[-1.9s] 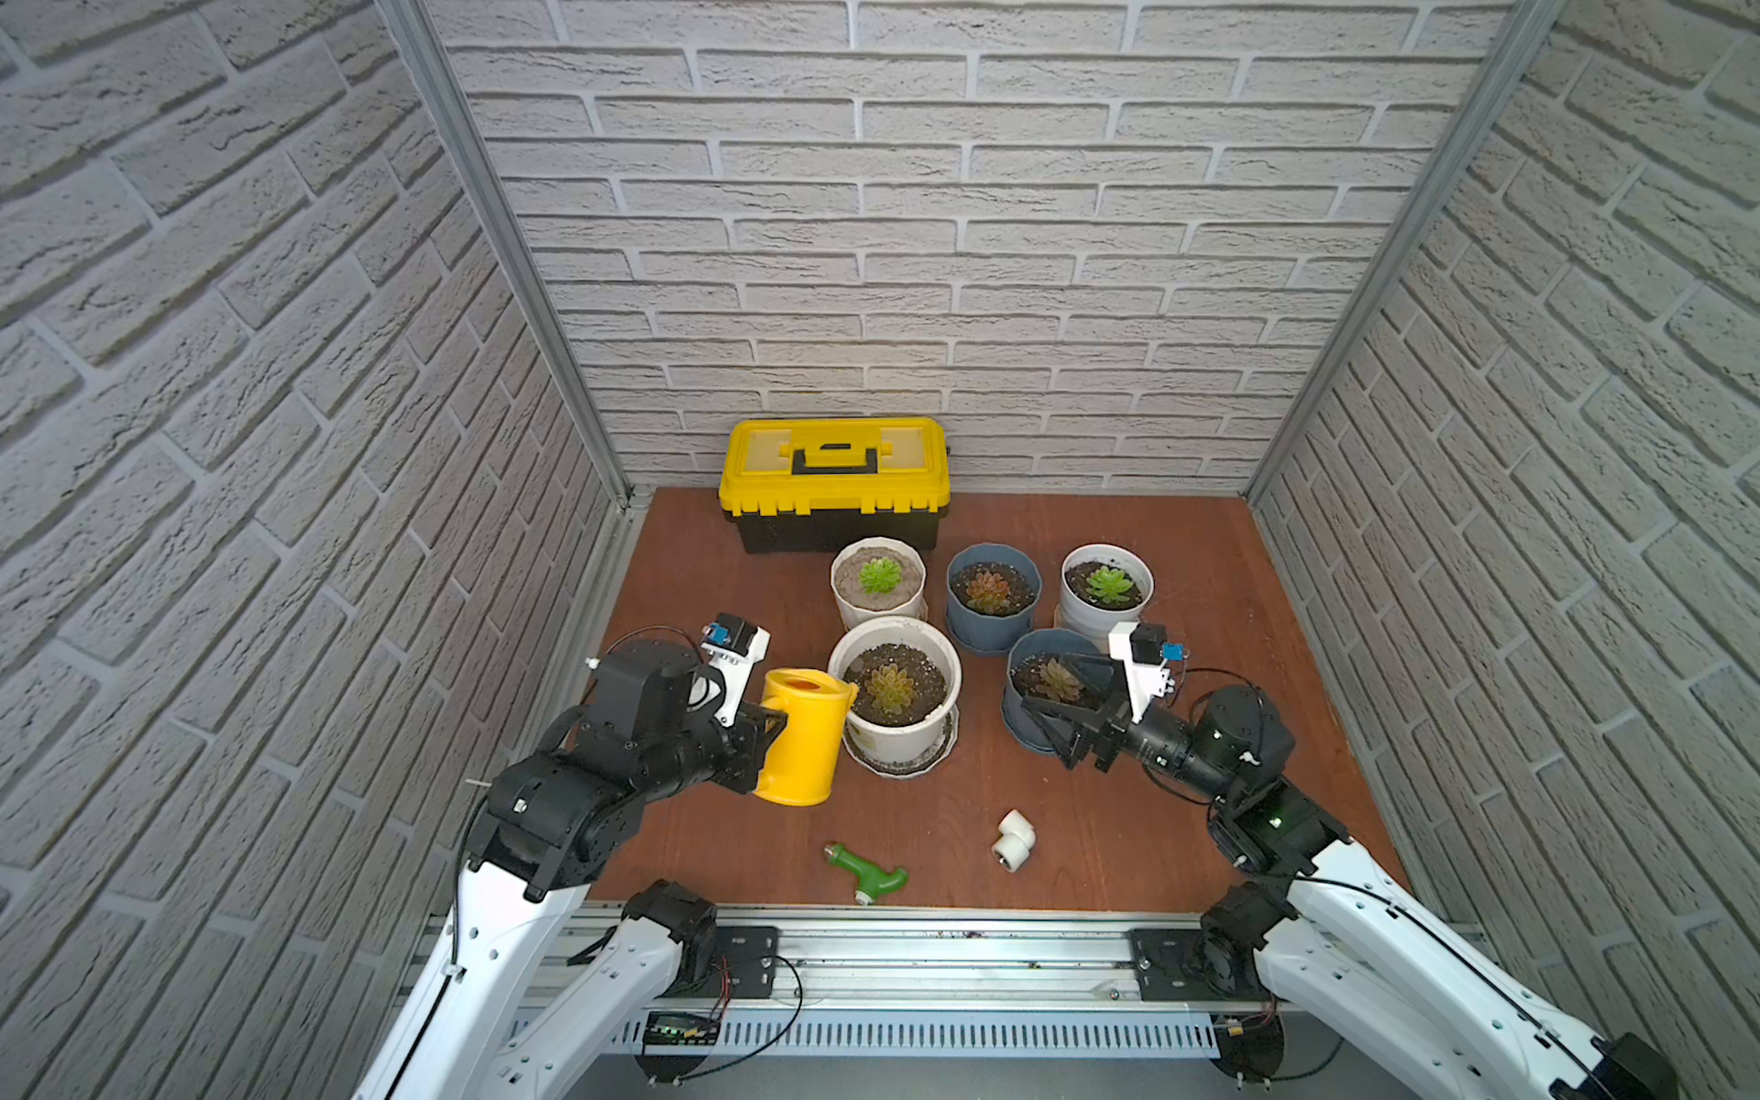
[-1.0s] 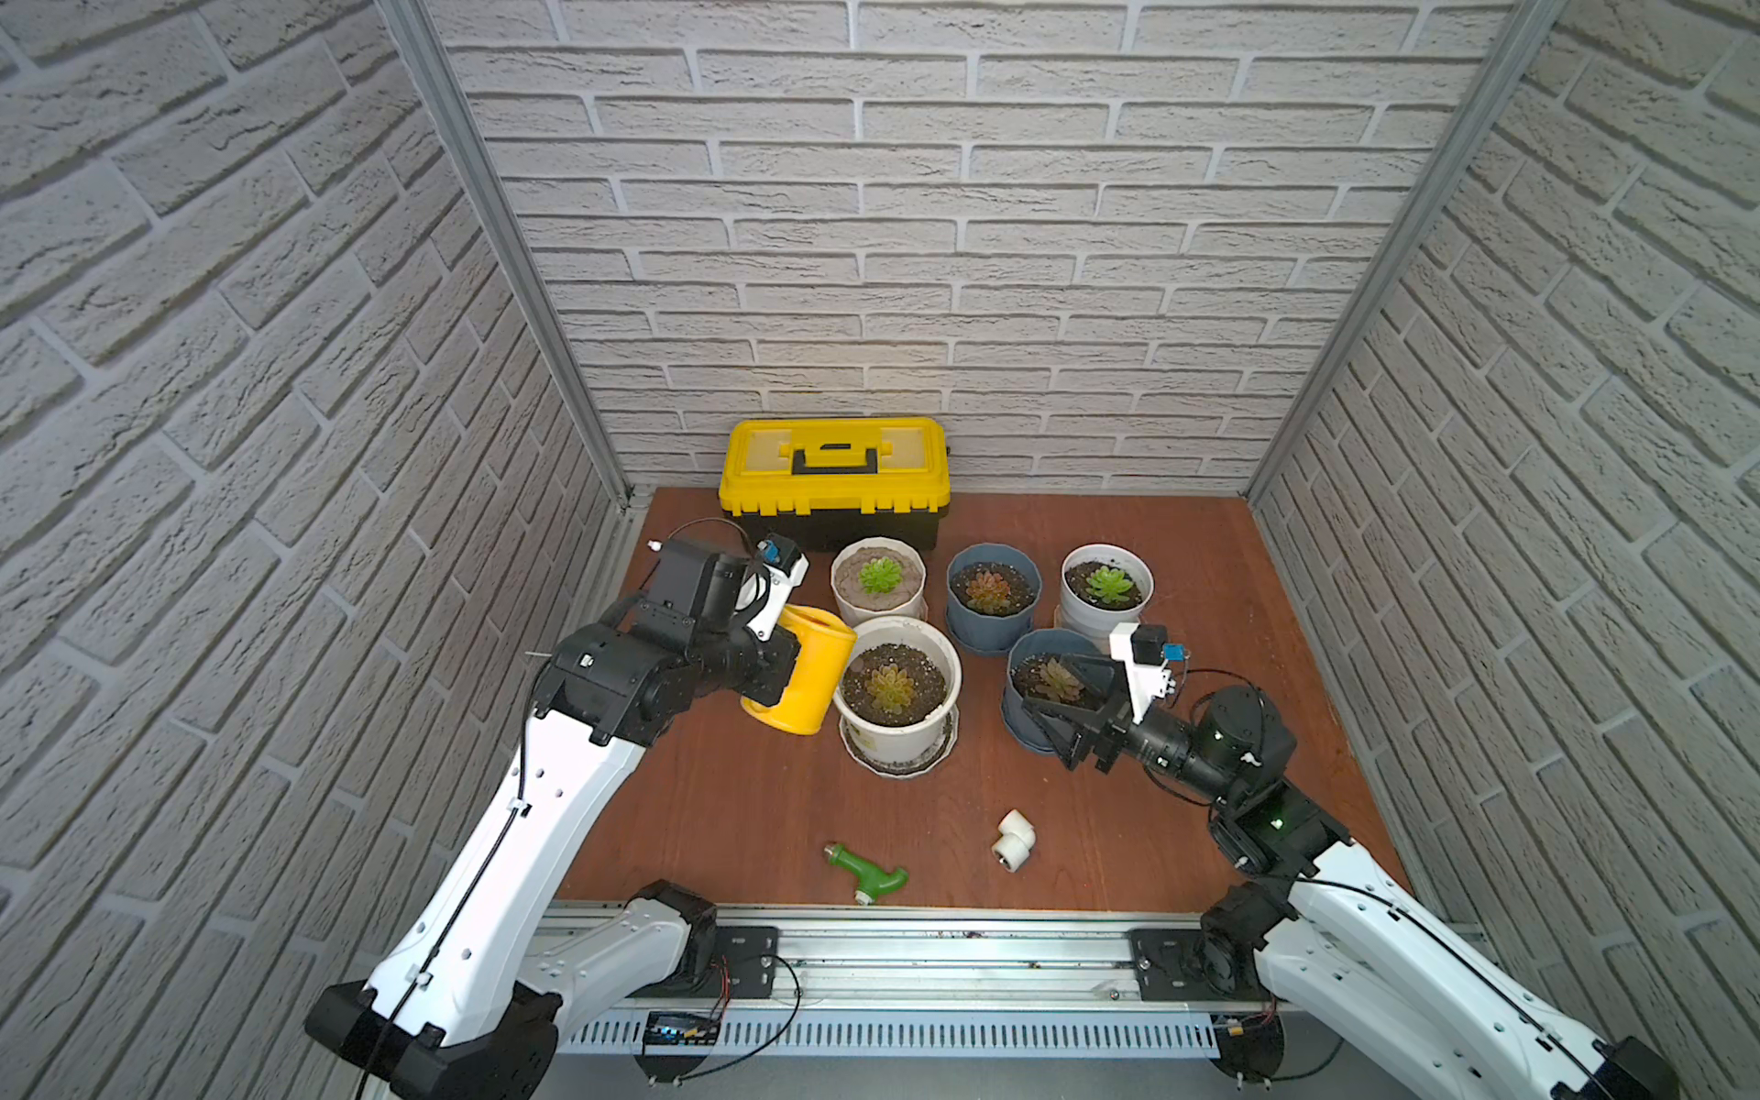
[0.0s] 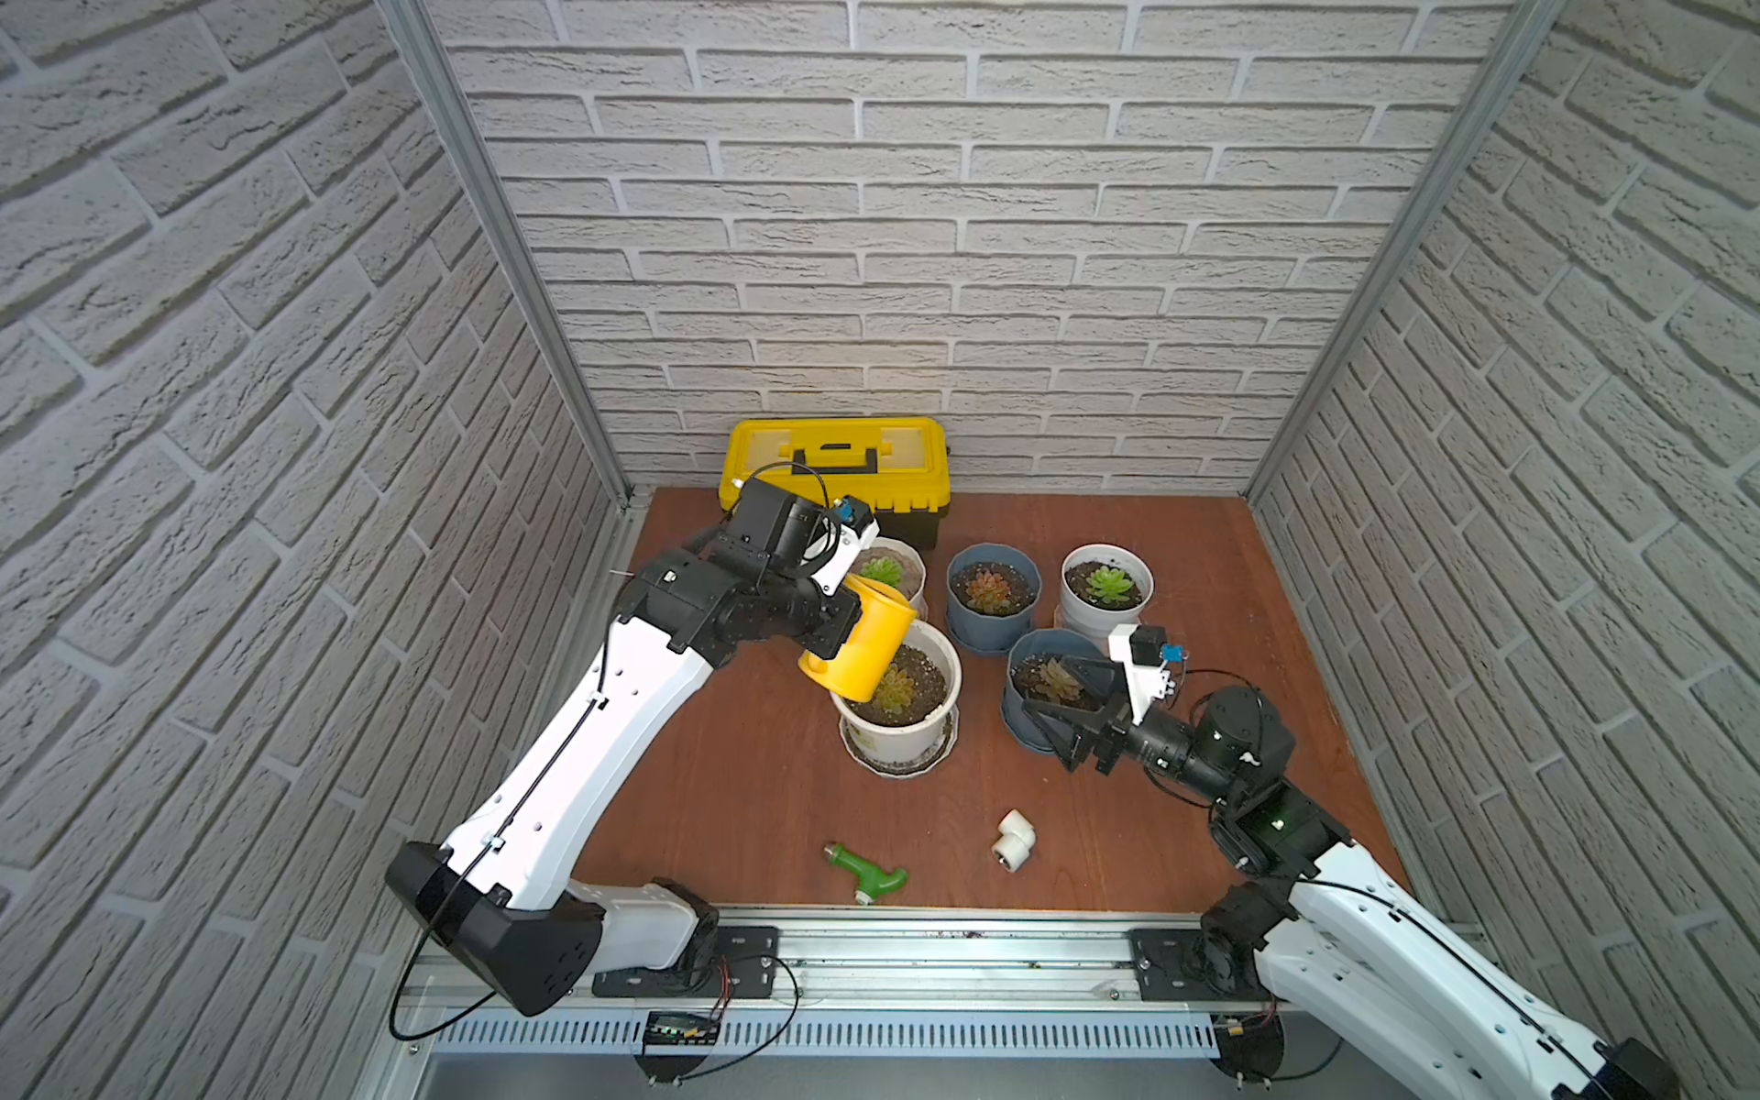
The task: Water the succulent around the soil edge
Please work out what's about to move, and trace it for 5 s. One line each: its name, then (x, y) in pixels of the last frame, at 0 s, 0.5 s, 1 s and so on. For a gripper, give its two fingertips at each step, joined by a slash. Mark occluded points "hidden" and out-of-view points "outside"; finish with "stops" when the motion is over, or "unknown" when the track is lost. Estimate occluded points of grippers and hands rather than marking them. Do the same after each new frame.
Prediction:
yellow watering can: (858, 638) (876, 655) (873, 677) (869, 698) (854, 711) (839, 724) (821, 728) (806, 724) (802, 703) (805, 679) (825, 661)
robot's left gripper: (846, 610)/(859, 618) (867, 625)/(879, 634) (866, 648)/(879, 657) (857, 671)/(870, 680) (845, 686)/(857, 696) (825, 699)/(838, 708) (806, 703)/(819, 713) (789, 700)/(803, 709) (781, 684)/(795, 693) (792, 650)/(806, 659) (815, 630)/(828, 639)

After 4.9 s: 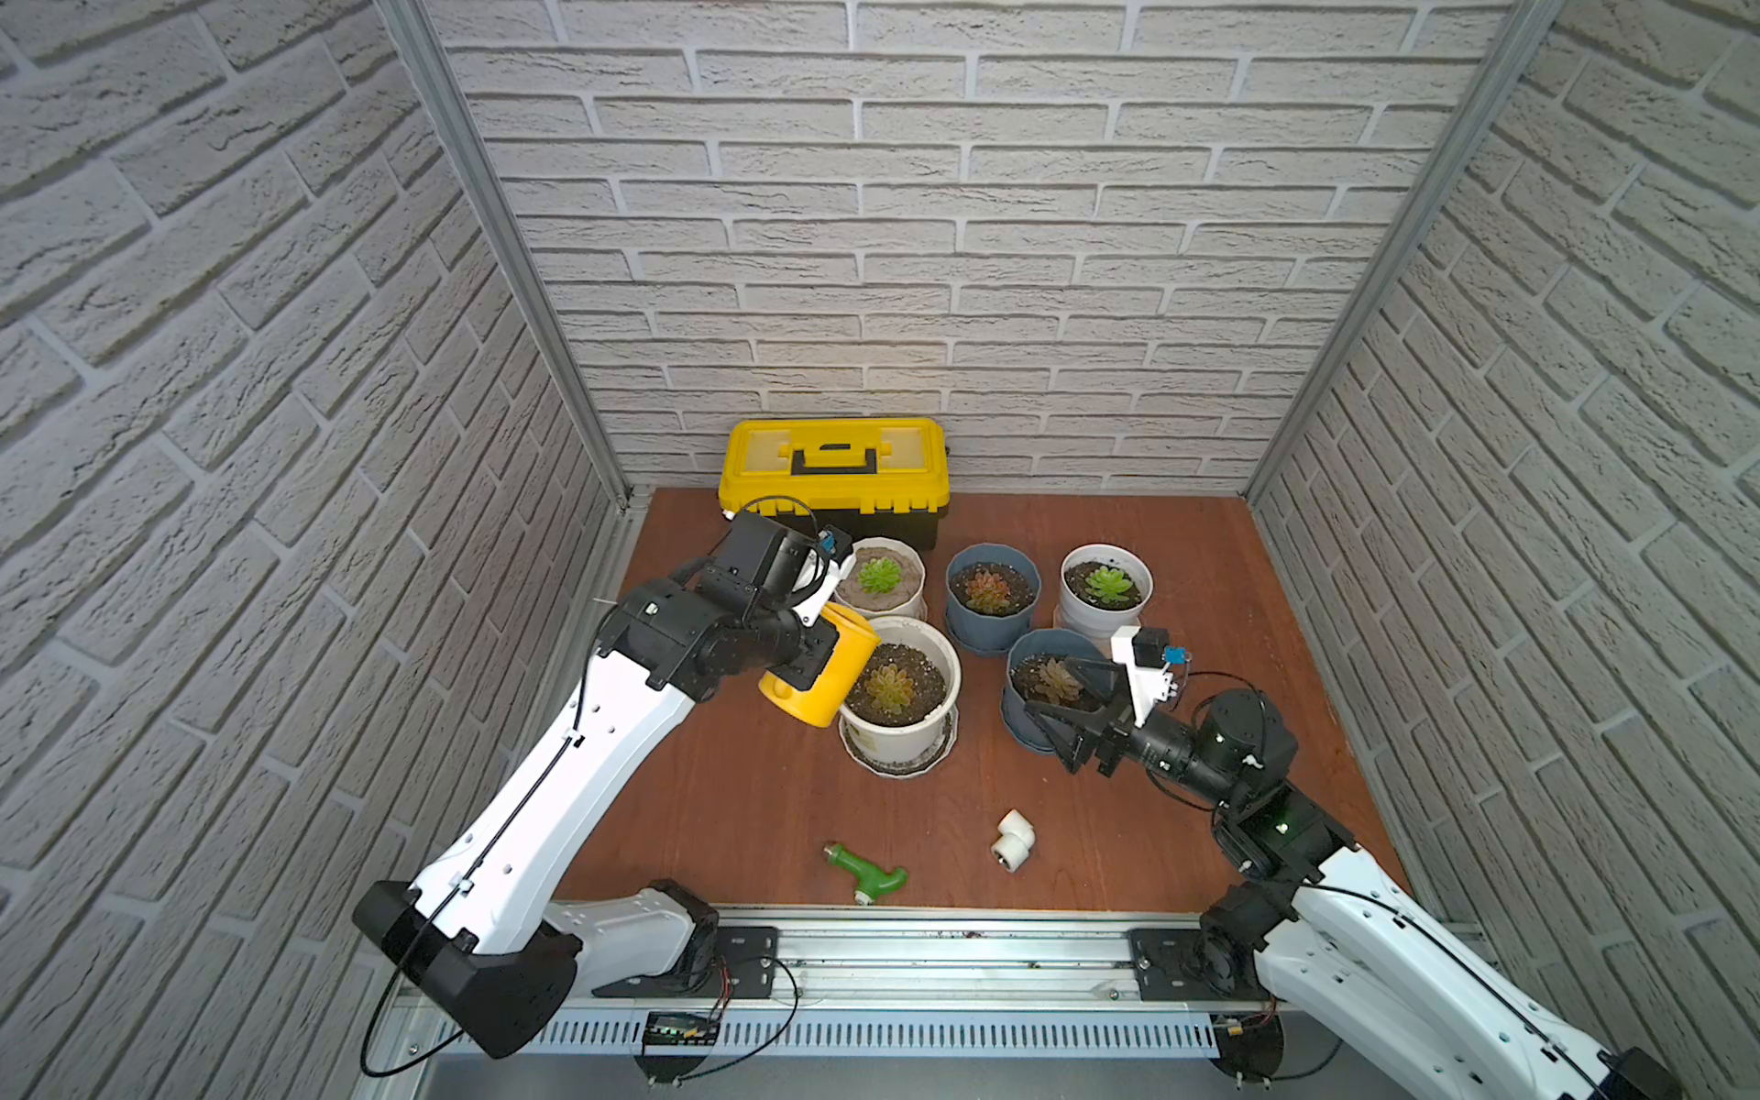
yellow watering can: (819, 663) (848, 656) (903, 673) (1000, 704) (1108, 759) (1142, 775) (1140, 784) (1139, 789) (1139, 789) hidden (1147, 786)
robot's left gripper: (810, 634)/(823, 643) (836, 622)/(849, 630) (848, 636)/(860, 645) (957, 699)/(967, 713) (1087, 760)/(1095, 776) (1117, 767)/(1125, 782) (1100, 779)/(1110, 804) (1082, 745)/(1104, 802) (917, 694)/(971, 769) (849, 707)/(908, 768) (804, 698)/(874, 750)
robot's right gripper: (1027, 706)/(1063, 665) (1026, 705)/(1063, 664) (1033, 699)/(1072, 660) (1176, 661)/(1244, 649) (1274, 685)/(1359, 700) (1283, 702)/(1371, 717) (1228, 696)/(1315, 705) (1229, 705)/(1313, 732) (1227, 750)/(1280, 798) (1113, 763)/(1181, 784) (1053, 803)/(1114, 817)

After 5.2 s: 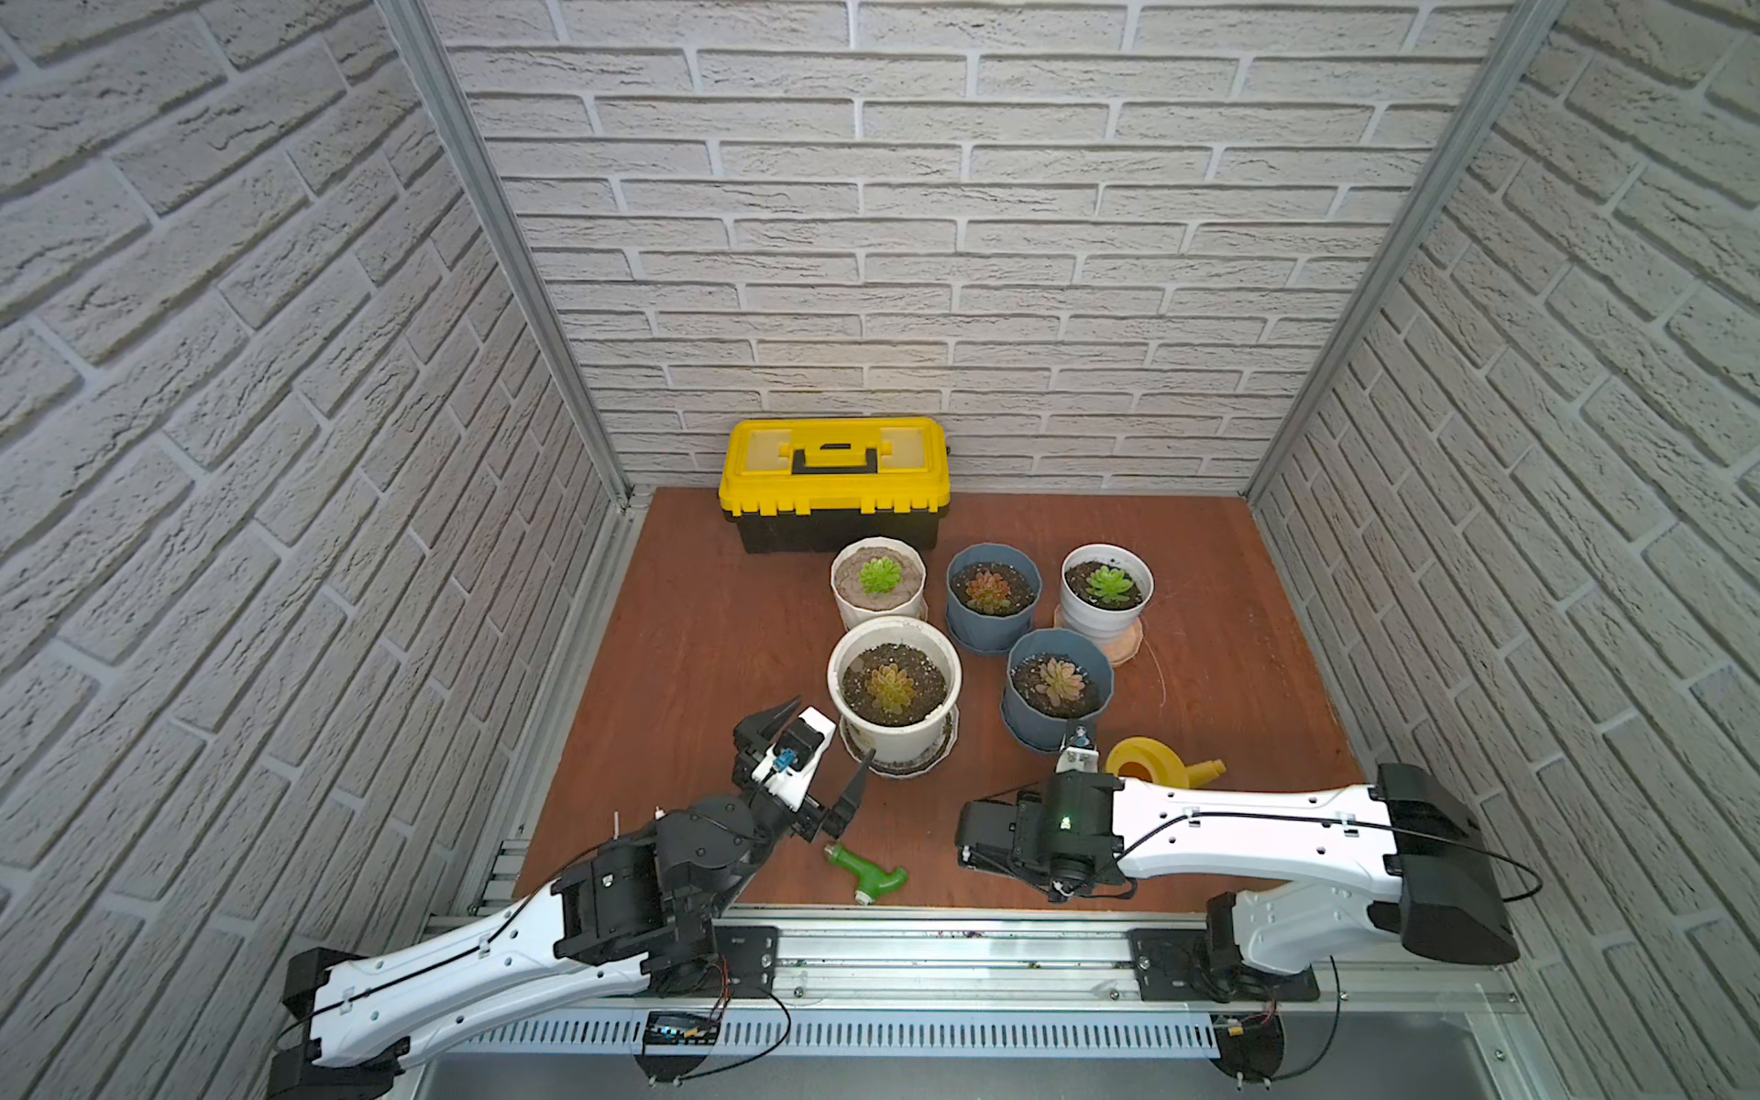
yellow watering can: (1147, 786) (1147, 786) (1162, 768) (1166, 757) (1148, 733) (1190, 693) (1127, 641) (989, 697) (955, 737) (973, 728) (981, 721)
robot's left gripper: (803, 701)/(873, 753) (803, 702)/(873, 754) (807, 703)/(876, 756) (809, 704)/(877, 757) (812, 705)/(880, 759) (821, 707)/(887, 762) (807, 691)/(878, 736) (804, 643)/(882, 676) (829, 625)/(906, 662) stops
robot's right gripper: (1039, 814)/(1099, 828) (1043, 810)/(1100, 826) (1097, 789)/(1150, 810) (1116, 784)/(1150, 800) (1123, 789)/(1138, 796) (1167, 752)/(1183, 760) (1146, 701)/(1163, 697) (1034, 744)/(1044, 731) (1004, 779)/(1010, 764) (1017, 741)/(1024, 725) (1016, 729)/(1025, 714)

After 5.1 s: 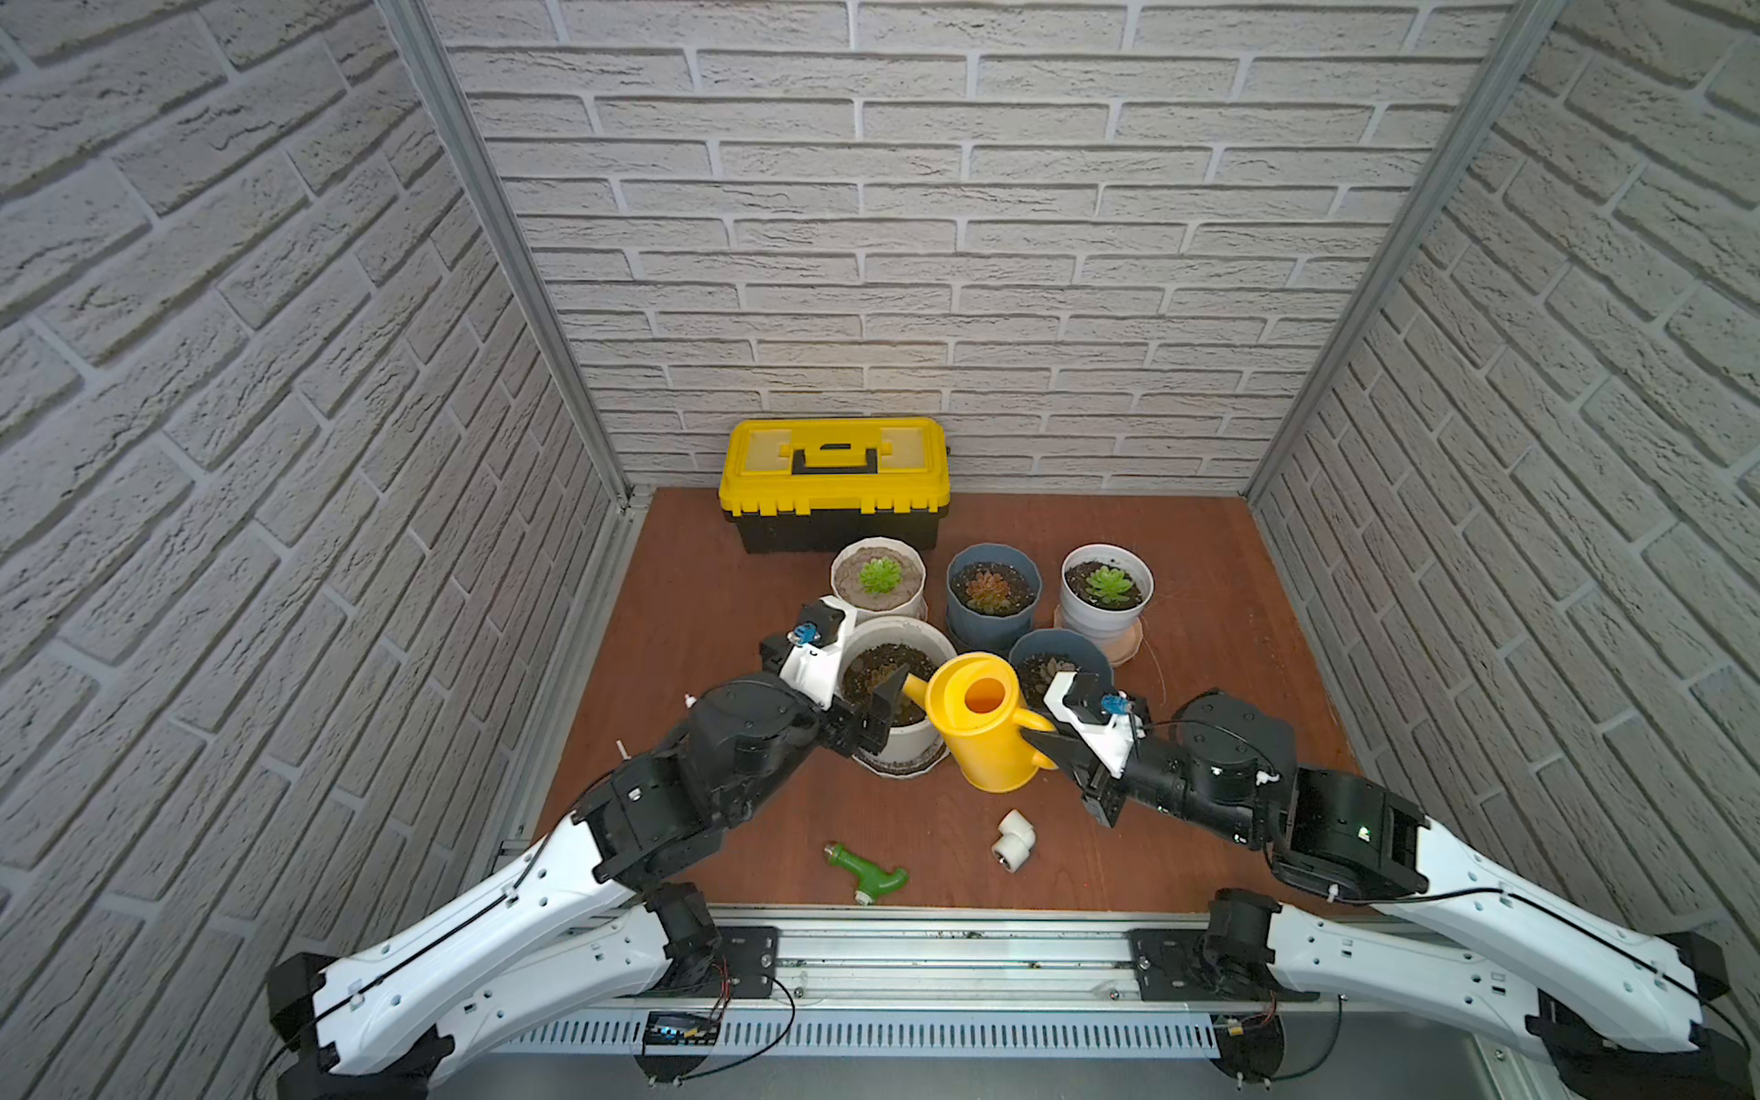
yellow watering can: (982, 720) (1061, 708) (1051, 641) (1023, 597) (1017, 596) (1008, 585) (1008, 577) (1013, 575) (1026, 572) (1038, 572) (1052, 578)
robot's left gripper: (827, 629)/(903, 669) (798, 659)/(865, 725) (808, 681)/(868, 751) (788, 678)/(853, 744) stops
robot's right gripper: (1023, 731)/(1031, 716) (1102, 719)/(1111, 703) (1068, 630)/(1078, 618) (1030, 578)/(1039, 566) (1017, 581)/(1025, 570) (999, 565)/(1008, 554) (1005, 551)/(1014, 541) (1010, 551)/(1020, 541) (1023, 544)/(1034, 535) (1032, 544)/(1043, 535) (1045, 553)/(1056, 543)

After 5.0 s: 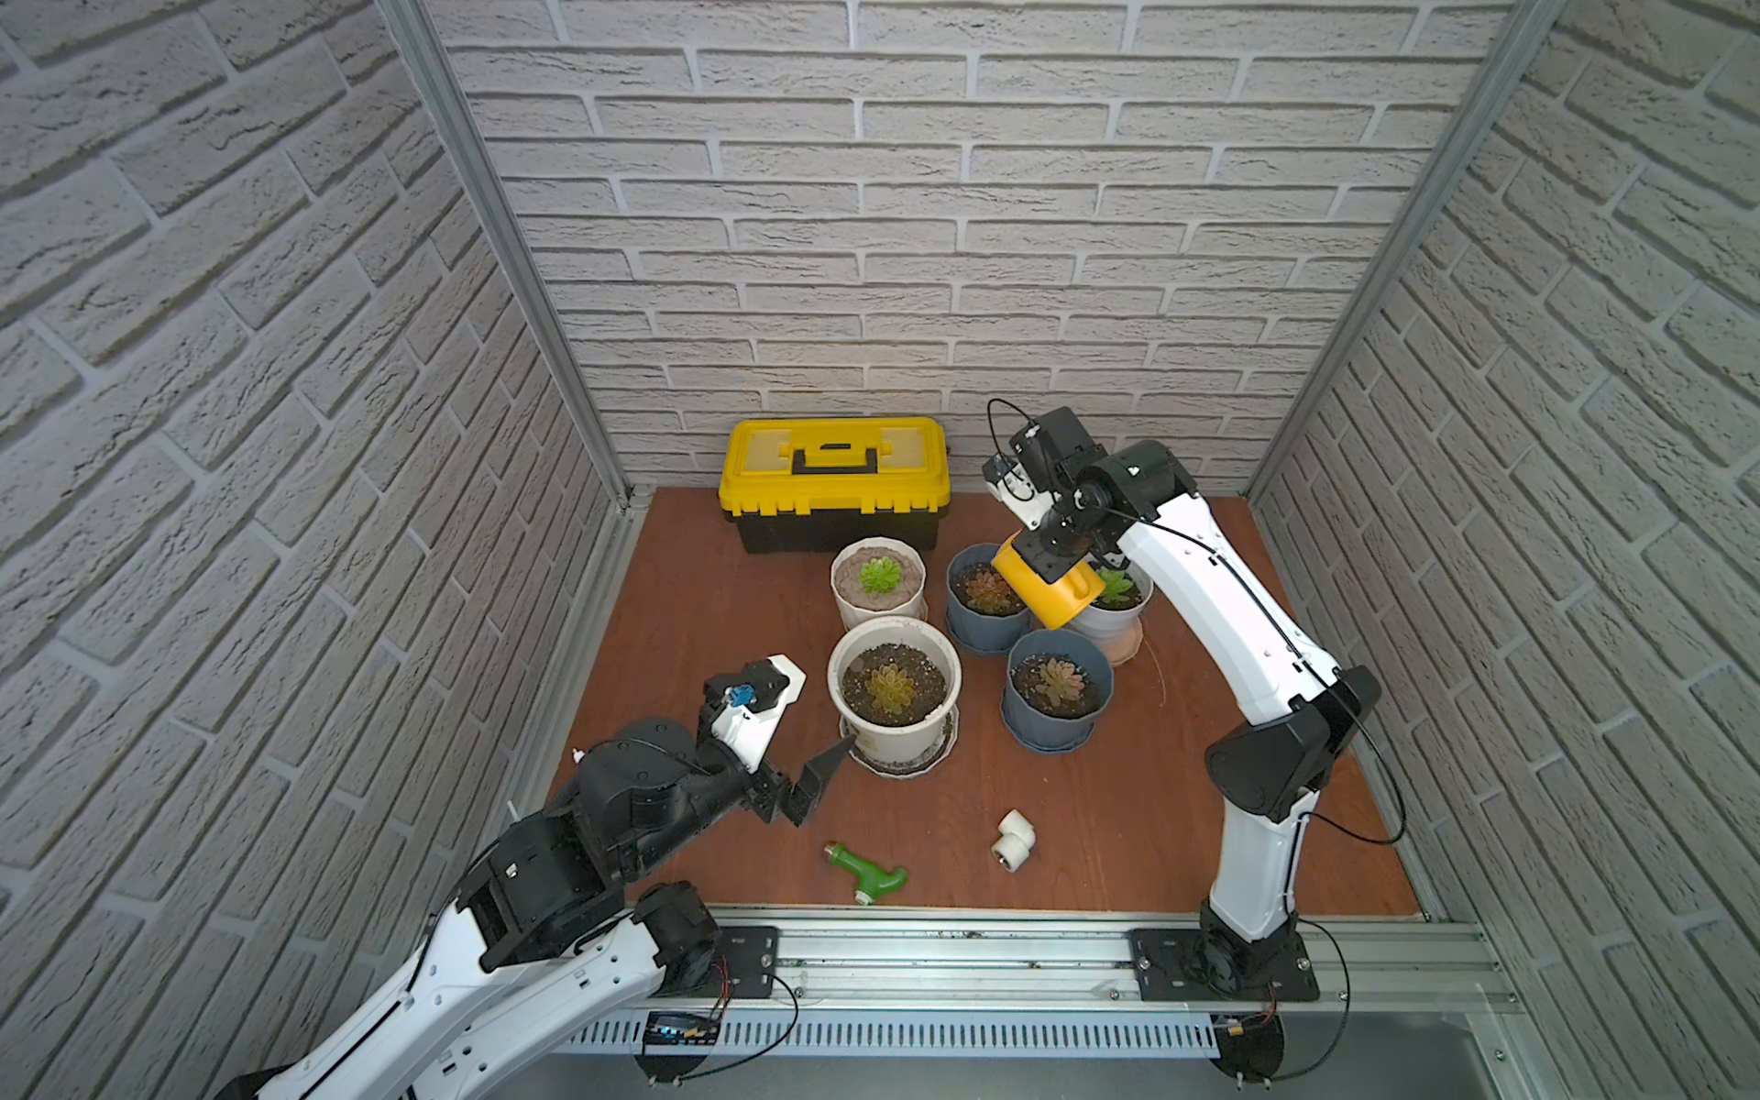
yellow watering can: (1051, 577) (1066, 590) (1072, 599) (1068, 612) (1054, 617) (1035, 614) (1020, 611) (1007, 591) (1004, 586) (1011, 569) (1029, 565)
robot's right gripper: (1044, 552)/(1054, 543) (1059, 564)/(1069, 555) (1067, 573)/(1078, 563) (1067, 587)/(1078, 578) (1054, 595)/(1065, 586) (1033, 588)/(1043, 579) (1017, 583)/(1028, 573) (1005, 565)/(1015, 555) (1001, 558)/(1011, 549) (1003, 543)/(1014, 534) (1023, 536)/(1034, 527)

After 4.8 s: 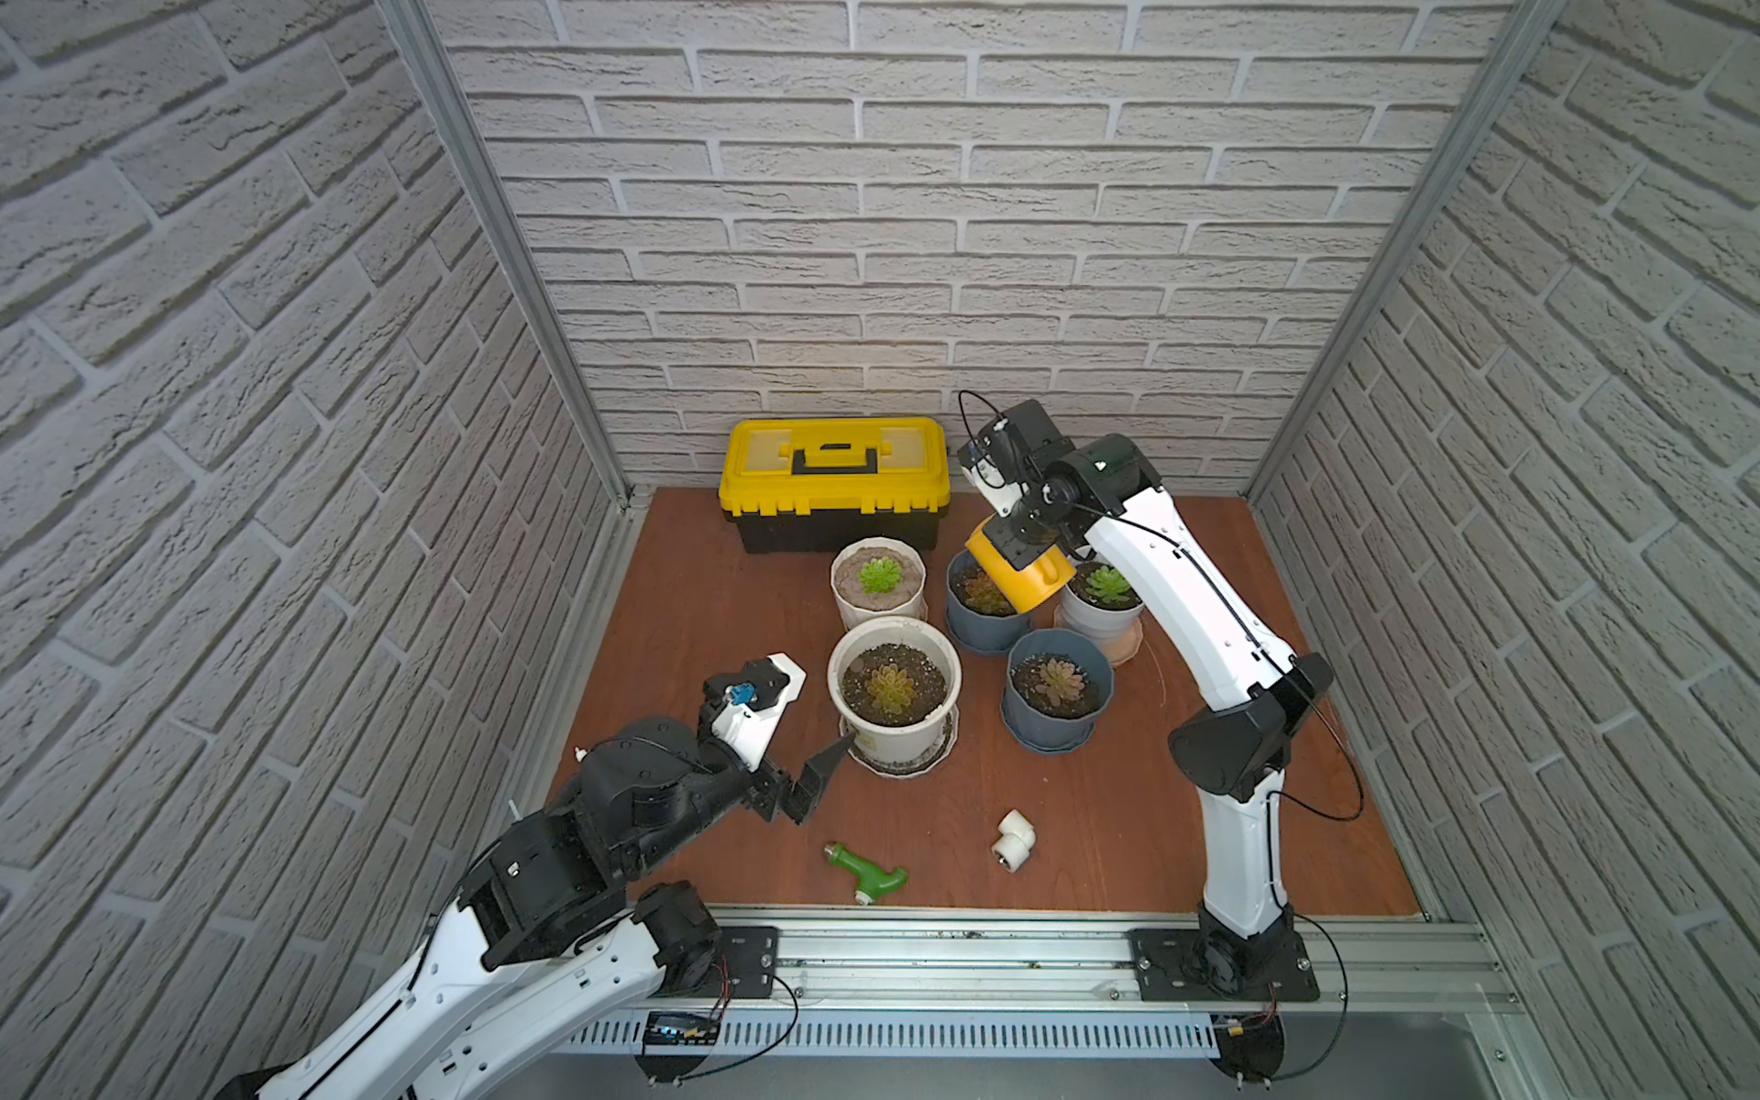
yellow watering can: (1020, 564) (1047, 568) (1063, 586) (1073, 604) (1096, 648) (1126, 689) (1152, 712) (1125, 721) (1098, 700) (1094, 675) (1105, 655)
robot's left gripper: (785, 675)/(852, 735) (785, 675)/(852, 735) (786, 675)/(853, 735) (785, 674)/(852, 732) (774, 671)/(844, 728) (772, 672)/(842, 729) (779, 686)/(846, 744) (810, 727)/(865, 790) (831, 740)/(883, 801) stops
robot's right gripper: (1016, 537)/(1027, 528) (1039, 542)/(1050, 533) (1059, 565)/(1071, 556) (1067, 581)/(1079, 573) (1132, 631)/(1146, 621) (1164, 722)/(1176, 714) (1190, 721)/(1203, 711) (1141, 715)/(1152, 705) (1106, 683)/(1117, 674) (1093, 650)/(1105, 641) (1103, 634)/(1116, 625)

